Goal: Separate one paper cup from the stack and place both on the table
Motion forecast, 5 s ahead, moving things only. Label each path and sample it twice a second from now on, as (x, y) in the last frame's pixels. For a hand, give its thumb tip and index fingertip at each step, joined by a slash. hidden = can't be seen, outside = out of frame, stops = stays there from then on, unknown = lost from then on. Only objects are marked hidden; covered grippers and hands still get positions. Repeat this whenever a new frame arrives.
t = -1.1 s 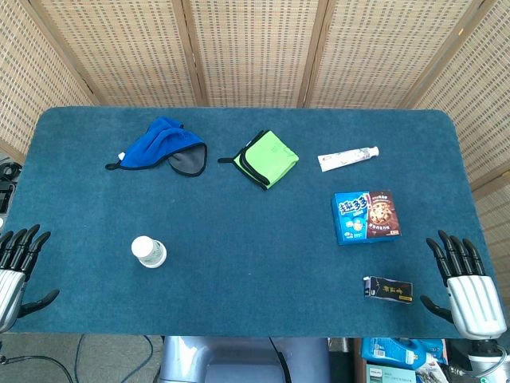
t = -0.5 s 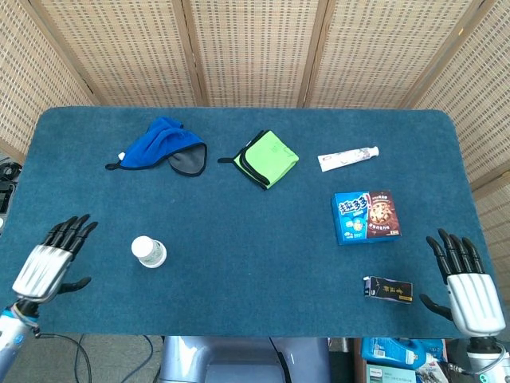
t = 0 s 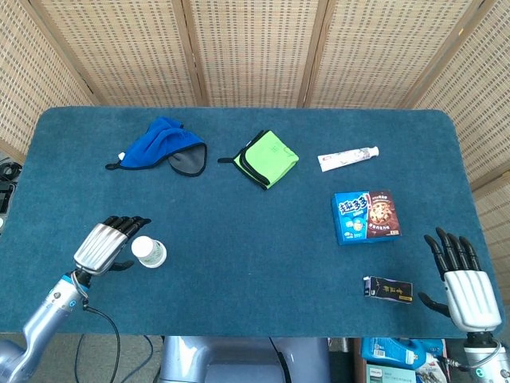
white paper cup with green print: (148, 251) (149, 251) (150, 249) (164, 234) (215, 210) (257, 205) (275, 209) (279, 211) stops
white paper cup stack with blue print: (150, 252) (150, 252) (152, 250) (167, 235) (220, 211) (261, 207) (280, 211) (284, 213) stops
left robot hand: (133, 263)/(151, 220) (139, 263)/(151, 229) (145, 259)/(151, 232) (158, 244)/(157, 217) (206, 218)/(203, 191) (248, 212)/(241, 186) (266, 215)/(262, 188) (270, 218)/(266, 191) stops
right robot hand: (418, 293)/(425, 235) (420, 292)/(427, 234) (419, 292)/(425, 234) (408, 288)/(407, 231) (388, 259)/(378, 209) (359, 235)/(343, 206) (316, 231)/(304, 211) (305, 228)/(293, 211) (301, 225)/(289, 211) (299, 226)/(287, 212) (297, 226)/(286, 214)

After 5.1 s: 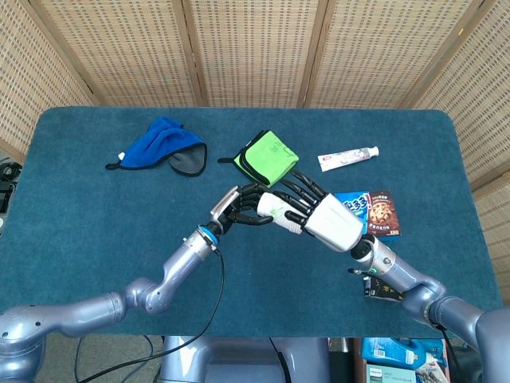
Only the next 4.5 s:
white paper cup with green print: (281, 211) (281, 211) (280, 211) (248, 193) (199, 193) (153, 199) (139, 209) stops
white paper cup stack with blue print: (285, 213) (286, 213) (288, 213) (304, 219) (318, 227) (328, 235) (331, 242) (325, 239) stops
left robot hand: (273, 219)/(269, 191) (273, 218)/(268, 191) (272, 218)/(268, 191) (243, 200)/(237, 175) (193, 200)/(190, 174) (147, 207)/(149, 179) (134, 217)/(140, 185) (135, 221)/(146, 170) (119, 219)/(125, 163) (73, 241)/(58, 184)
right robot hand: (297, 226)/(285, 214) (299, 226)/(287, 214) (300, 227)/(289, 215) (318, 229)/(307, 214) (320, 233)/(307, 217) (317, 239)/(303, 226) (315, 245)/(300, 245) (312, 244)/(288, 245) (332, 238)/(314, 212) (394, 264)/(395, 215)

